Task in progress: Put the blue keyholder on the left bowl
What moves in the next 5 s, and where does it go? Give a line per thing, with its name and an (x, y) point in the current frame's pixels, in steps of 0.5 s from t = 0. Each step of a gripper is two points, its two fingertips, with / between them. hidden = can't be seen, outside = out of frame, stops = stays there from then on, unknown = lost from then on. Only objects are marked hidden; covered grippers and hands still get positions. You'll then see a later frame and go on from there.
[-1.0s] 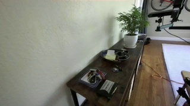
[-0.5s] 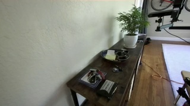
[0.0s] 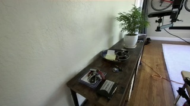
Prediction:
gripper: (173, 22)/(172, 19) (157, 27)/(156, 26) (143, 35)/(141, 36) (142, 35)/(140, 37) (139, 40)/(137, 43) (134, 47)/(130, 50) (132, 50)/(127, 53) (132, 52)/(127, 56) (126, 59)/(119, 63) (120, 62)/(112, 65) (118, 64)/(110, 68)

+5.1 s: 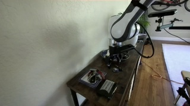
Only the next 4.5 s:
blue keyholder: (115, 70) (115, 70) (115, 70) (115, 69) (109, 65) (103, 65) (97, 66) (93, 69) (91, 73) (89, 77)
gripper: (118, 65)/(110, 68) (118, 68)/(111, 70) (116, 69)/(113, 70) (114, 69)/(113, 69) (109, 62)/(109, 62) (104, 59)/(104, 59) (97, 61)/(97, 61) (92, 67)/(92, 67) (91, 71)/(90, 72) (94, 66)/(90, 70)

